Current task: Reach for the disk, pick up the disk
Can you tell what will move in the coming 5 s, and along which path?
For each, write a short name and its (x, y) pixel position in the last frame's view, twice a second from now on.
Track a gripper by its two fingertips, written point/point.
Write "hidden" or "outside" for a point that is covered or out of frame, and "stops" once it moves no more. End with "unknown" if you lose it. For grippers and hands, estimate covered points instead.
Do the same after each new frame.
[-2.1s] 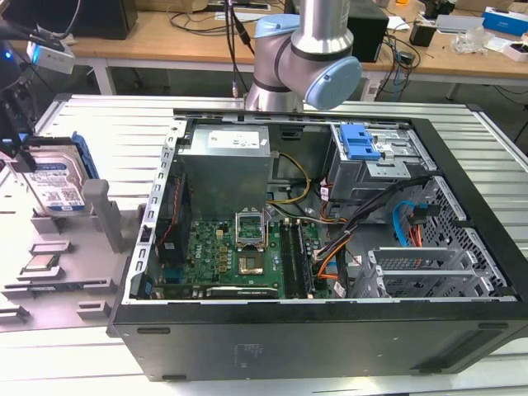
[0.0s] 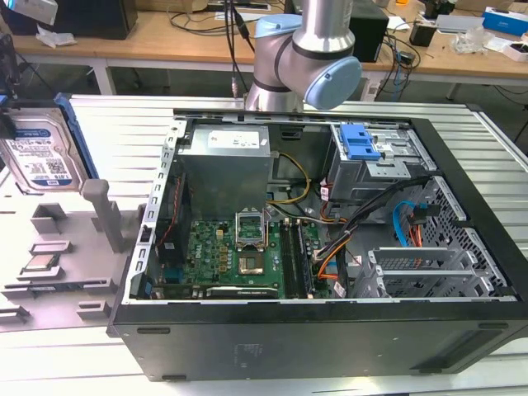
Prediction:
hard disk in blue caddy: (43, 148) (40, 144) (37, 139) (34, 132) (30, 123) (25, 113) (20, 103) (15, 92) (9, 81) (4, 69) (1, 57)
gripper: (20, 135)/(12, 147) (18, 130)/(9, 143) (14, 125)/(5, 137) (11, 119)/(2, 131) (6, 111)/outside (0, 100)/outside outside outside outside outside outside

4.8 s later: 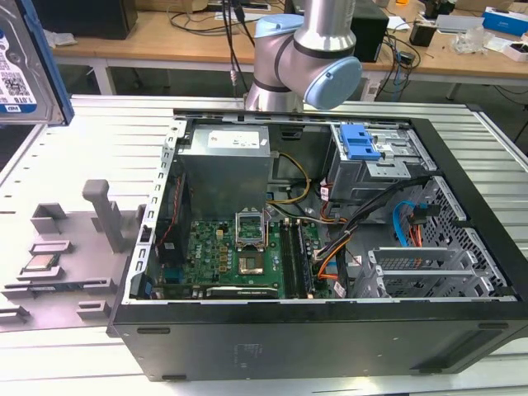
hard disk in blue caddy: (1, 62) (0, 50) (0, 41) (0, 41) (0, 41) (7, 42) (23, 43) (39, 43) (55, 44) (75, 45) (94, 46)
gripper: outside outside outside outside outside outside outside (4, 14)/outside (21, 14)/(10, 24) (41, 14)/(31, 24) (60, 15)/(51, 24)

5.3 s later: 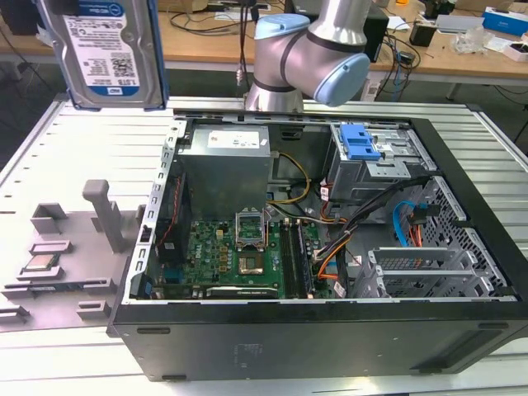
hard disk in blue caddy: (106, 46) (127, 47) (147, 47) (169, 47) (193, 48) (216, 48) (238, 49) (258, 49) (276, 50) (292, 51) (306, 51)
gripper: (74, 15)/(66, 24) (96, 15)/(89, 24) (118, 15)/(113, 24) (143, 15)/(139, 24) (163, 15)/(160, 24) (189, 15)/(187, 25) (212, 15)/(212, 25) (232, 16)/(233, 25) (250, 16)/(252, 25) (271, 16)/(274, 25) (285, 16)/(288, 25)

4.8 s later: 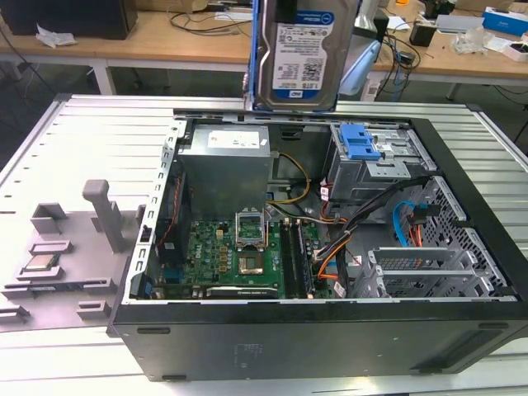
hard disk in blue caddy: (301, 51) (313, 52) (327, 52) (342, 53) (359, 54) (375, 54) (391, 55) (407, 56) (419, 56) (421, 58) (424, 61)
gripper: (280, 16)/(283, 25) (292, 16)/(297, 25) (308, 16)/(313, 25) (324, 17)/(330, 26) (339, 17)/(346, 26) (359, 17)/(367, 26) (387, 17)/(397, 26) (406, 18)/(416, 27) (406, 18)/(416, 27) (408, 20)/(418, 29) (410, 22)/(421, 32)

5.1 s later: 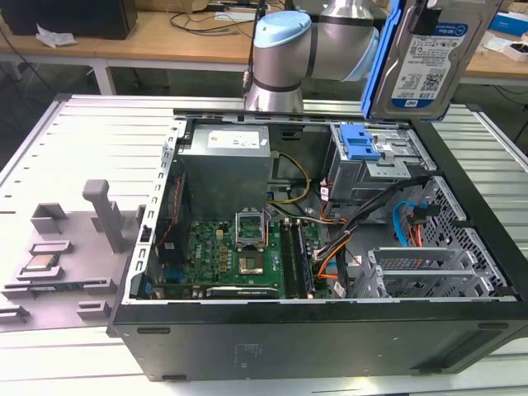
hard disk in blue caddy: (424, 61) (426, 64) (429, 67) (433, 70) (436, 73) (438, 75) (442, 79) (445, 82) (448, 85) (451, 89) (455, 93)
gripper: (411, 23)/(421, 32) (413, 25)/(424, 35) (415, 27)/(426, 37) (418, 30)/(430, 41) (420, 33)/(432, 43) (423, 35)/(435, 46) (425, 38)/(438, 49) (428, 41)/(441, 52) (431, 44)/(444, 56) (434, 47)/(447, 59) (437, 51)/(451, 63)

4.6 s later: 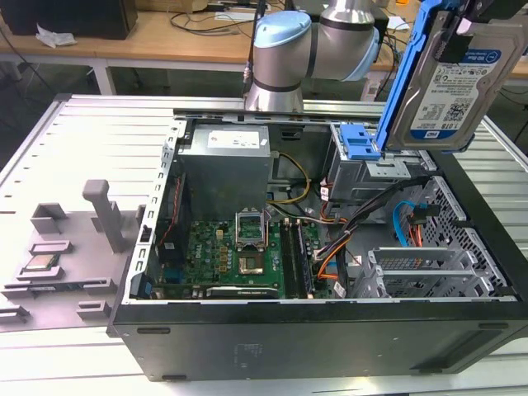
hard disk in blue caddy: (452, 90) (456, 93) (459, 97) (462, 100) (466, 105) (471, 110) (475, 115) (478, 120) (486, 130) (492, 141) (499, 154)
gripper: (434, 48)/(448, 60) (438, 51)/(452, 64) (440, 54)/(454, 66) (443, 57)/(458, 71) (446, 61)/(462, 75) (451, 65)/(467, 80) (454, 69)/(471, 84) (458, 74)/(475, 89) (462, 82)/(480, 98) (470, 94)/(489, 112) (476, 106)/(496, 126)

